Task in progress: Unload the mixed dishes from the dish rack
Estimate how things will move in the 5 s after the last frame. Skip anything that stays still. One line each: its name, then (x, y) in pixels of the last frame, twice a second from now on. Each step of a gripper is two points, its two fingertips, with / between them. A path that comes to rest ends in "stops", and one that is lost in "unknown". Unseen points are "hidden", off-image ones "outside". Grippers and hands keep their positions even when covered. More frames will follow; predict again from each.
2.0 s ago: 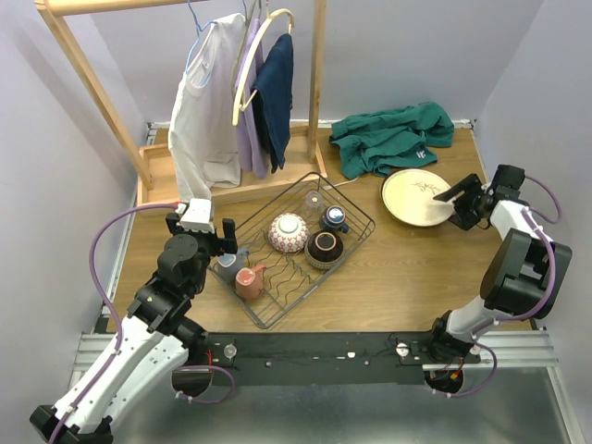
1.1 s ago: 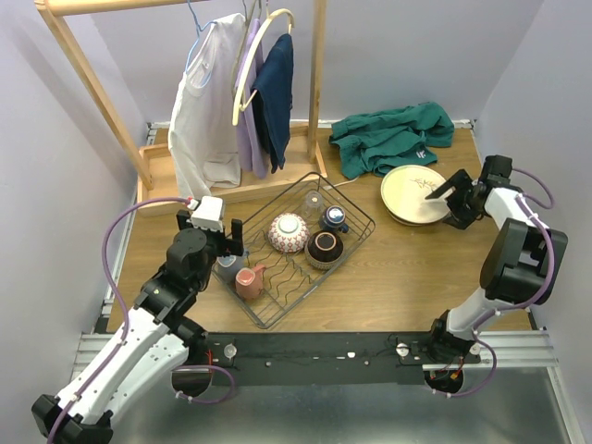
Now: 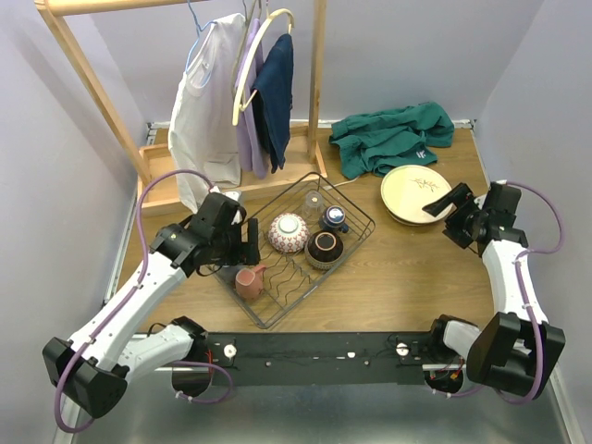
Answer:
pink mug: (249, 282) (249, 282) (253, 285) (250, 285) (251, 279) (255, 262) (277, 235) (302, 210) (314, 196) (321, 193) (330, 195)
robot's left gripper: (229, 257)/(259, 258) (236, 273)/(262, 273) (238, 278)/(263, 280) (239, 277)/(260, 282) (241, 268)/(263, 274) (239, 253)/(260, 259) (248, 228)/(271, 230) (282, 211)/(300, 207) (298, 199)/(311, 192) (304, 197)/(316, 189) (306, 203)/(316, 196)
robot's right gripper: (425, 208)/(444, 230) (416, 209)/(433, 230) (412, 209)/(429, 229) (411, 208)/(428, 228) (411, 208)/(427, 228) (409, 207)/(425, 227) (395, 199)/(407, 214) (370, 197)/(374, 202) (333, 207)/(333, 208) (329, 202)/(327, 201) (326, 205)/(326, 205)

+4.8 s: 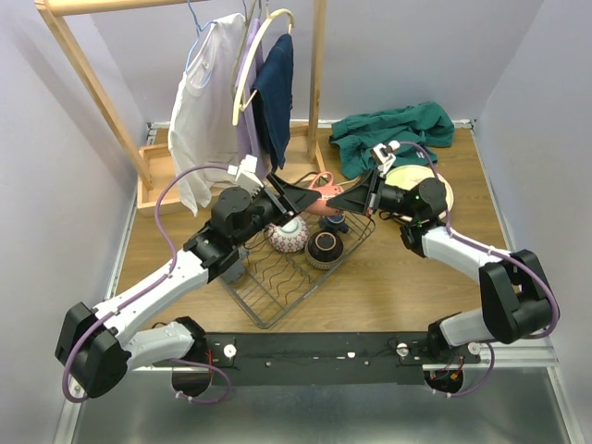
pink mug: (325, 196) (338, 193) (383, 198) (451, 213) (480, 217) (477, 212) stops
robot's left gripper: (309, 200)/(320, 193) (284, 207)/(302, 201) (228, 212)/(260, 216) (223, 221)/(255, 232) (218, 219)/(252, 230) (218, 219)/(251, 230) (220, 221)/(253, 231) (226, 227)/(260, 232) (222, 256)/(254, 254) (216, 258)/(247, 256) (219, 258)/(246, 257)
robot's right gripper: (327, 202)/(327, 202) (327, 203)/(328, 203) (373, 197)/(376, 197) (460, 206)/(463, 208) (470, 214)/(472, 215) (461, 205)/(471, 211) (467, 180)/(491, 199) (444, 174)/(470, 192) (423, 172)/(448, 186) (407, 174)/(432, 186) (406, 176)/(432, 187)

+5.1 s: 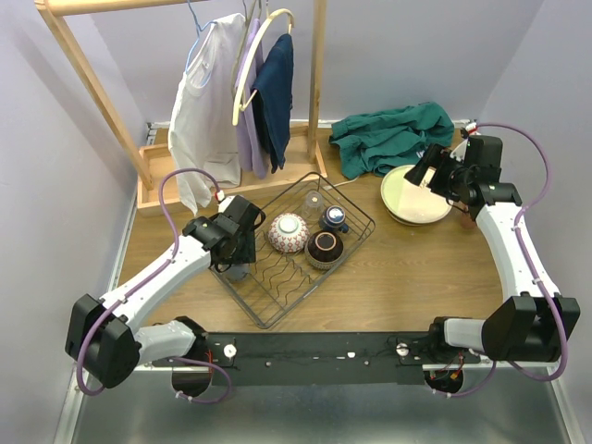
grey-blue mug: (235, 266) (237, 268) (237, 267) (237, 261) (245, 248) (259, 232) (282, 216) (290, 208) (296, 205) (301, 197) (371, 194)
robot's left gripper: (222, 258)/(247, 258) (224, 259)/(248, 260) (226, 262)/(248, 262) (223, 254)/(246, 255) (219, 244)/(242, 244) (239, 233)/(258, 226) (264, 220)/(275, 210) (274, 213)/(279, 202) (280, 213)/(284, 203) (264, 221)/(273, 210) (219, 221)/(247, 217)
robot's right gripper: (406, 176)/(432, 186) (407, 176)/(432, 186) (407, 176)/(433, 186) (405, 176)/(431, 186) (394, 176)/(417, 184) (369, 191)/(383, 194) (335, 205)/(338, 202) (310, 212)/(308, 207) (300, 215)/(300, 214) (303, 212)/(303, 212) (355, 191)/(356, 191)

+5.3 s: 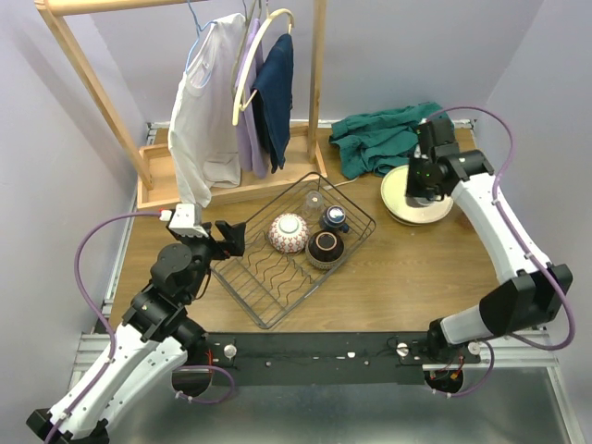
grey-blue mug: (421, 192) (456, 225) (455, 234) (457, 232) (457, 232) (457, 232) (457, 232) (457, 232) hidden hidden (457, 232)
robot's left gripper: (211, 222)/(243, 223) (210, 221)/(243, 223) (210, 221)/(242, 223) (210, 221)/(243, 223) (216, 221)/(248, 224) (234, 215)/(265, 223) (262, 204)/(292, 214) (296, 193)/(323, 202) (303, 195)/(325, 201) (302, 200)/(320, 205) (303, 196)/(321, 200)
robot's right gripper: (410, 194)/(410, 194) (446, 225)/(446, 225) (444, 230)/(445, 231) (443, 227)/(454, 231) (430, 200)/(457, 211) (402, 199)/(429, 208) (383, 207)/(408, 214) (384, 212)/(409, 218) (385, 218)/(411, 223) (383, 224)/(408, 229) (382, 225)/(407, 229)

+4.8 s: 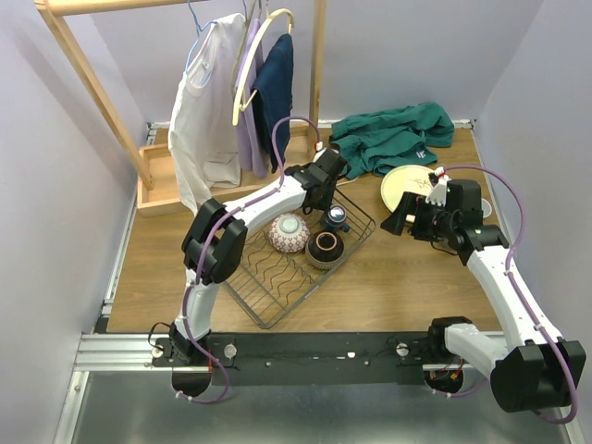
clear drinking glass: (314, 203) hidden hidden (309, 197) (313, 197) (320, 197) (318, 197) (368, 193) (421, 221) (424, 237) (428, 240)
robot's left gripper: (304, 201)/(321, 205) (297, 184)/(316, 188) (284, 194)/(301, 192) (295, 198)/(306, 193) (302, 197)/(309, 192) (311, 199)/(318, 193) (297, 201)/(311, 196) (244, 203)/(275, 205) (238, 205)/(270, 211) (238, 207)/(270, 213) (244, 209)/(274, 217)
robot's right gripper: (383, 225)/(408, 229) (378, 221)/(401, 225) (366, 201)/(380, 202) (343, 201)/(347, 198) (328, 201)/(328, 196) (318, 202)/(317, 201) (318, 200)/(318, 200) (366, 195)/(366, 195) (412, 218)/(412, 218) (417, 240)/(417, 240) (413, 235)/(433, 239)

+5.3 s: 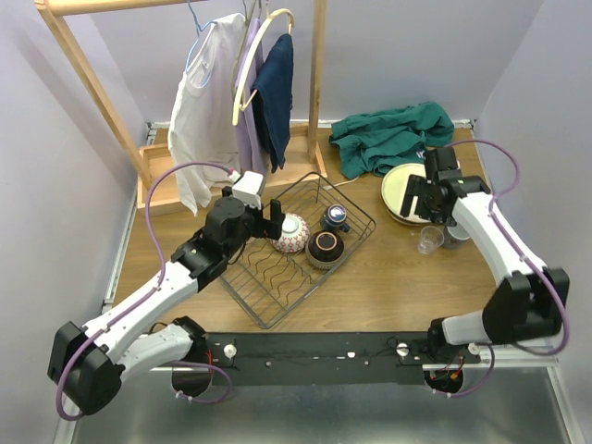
dark blue mug: (334, 220) (334, 220) (334, 220) (334, 220) hidden hidden (316, 205) (326, 207) (335, 203) (339, 202) (341, 200)
robot's left gripper: (254, 205)/(284, 214) (298, 199)/(327, 214) (317, 200)/(346, 212) (322, 208)/(346, 219) (323, 212)/(342, 221) (306, 201)/(328, 207) (300, 204)/(320, 206) (314, 201)/(327, 204) (323, 196)/(334, 201) (330, 195)/(339, 202) (331, 197)/(340, 204)
robot's right gripper: (407, 215)/(438, 222) (403, 199)/(434, 207) (404, 204)/(434, 212) (402, 209)/(431, 217) (401, 213)/(430, 221) (388, 212)/(415, 217) (364, 204)/(380, 207) (356, 194)/(361, 198) (351, 192)/(352, 196) (345, 193)/(344, 195) (344, 194)/(344, 194)

